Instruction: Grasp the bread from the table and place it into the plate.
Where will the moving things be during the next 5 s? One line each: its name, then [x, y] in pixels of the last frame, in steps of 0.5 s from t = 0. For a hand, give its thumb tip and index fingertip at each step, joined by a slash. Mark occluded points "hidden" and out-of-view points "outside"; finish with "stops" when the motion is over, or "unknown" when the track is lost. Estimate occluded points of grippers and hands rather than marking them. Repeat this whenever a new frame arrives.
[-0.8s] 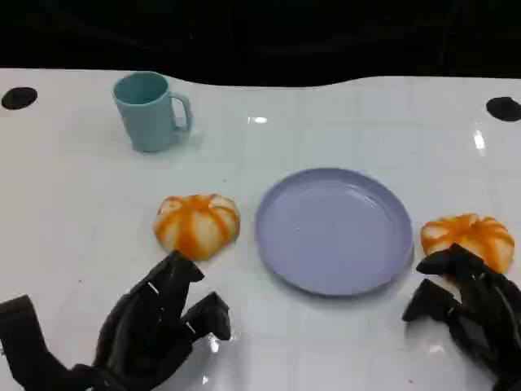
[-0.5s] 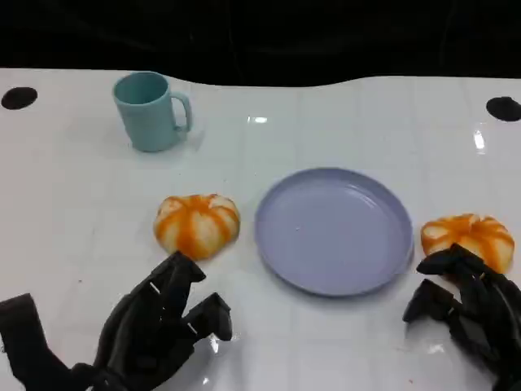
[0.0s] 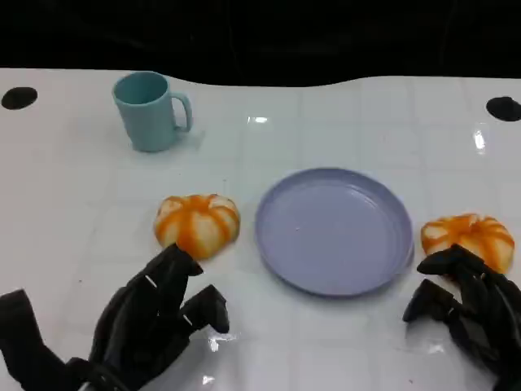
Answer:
orange-striped bread bun: [197, 226] [197, 226] [197, 226] [197, 226] [197, 226] [198, 225] [199, 223] [199, 222] [217, 174] [277, 158] [317, 177]
left black robot hand: [224, 331]/[202, 271] [240, 271]/[229, 219] [222, 267]/[230, 184] [200, 270]/[226, 180] [196, 265]/[229, 179] [198, 260]/[225, 184] [199, 254]/[220, 191] [201, 248]/[215, 199] [217, 208]/[228, 155] [272, 194]/[289, 137] [310, 209]/[330, 156]

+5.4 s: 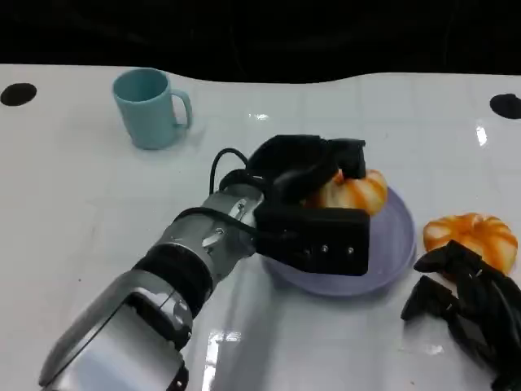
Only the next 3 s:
orange-striped bread bun: [344, 197] [343, 206] [362, 256] [357, 254] stops
left black robot hand: [335, 224]/[357, 176] [327, 225]/[348, 175] [327, 219]/[348, 169] [320, 209]/[337, 159] [282, 219]/[290, 165] [248, 286]/[225, 222] [234, 330]/[207, 269]

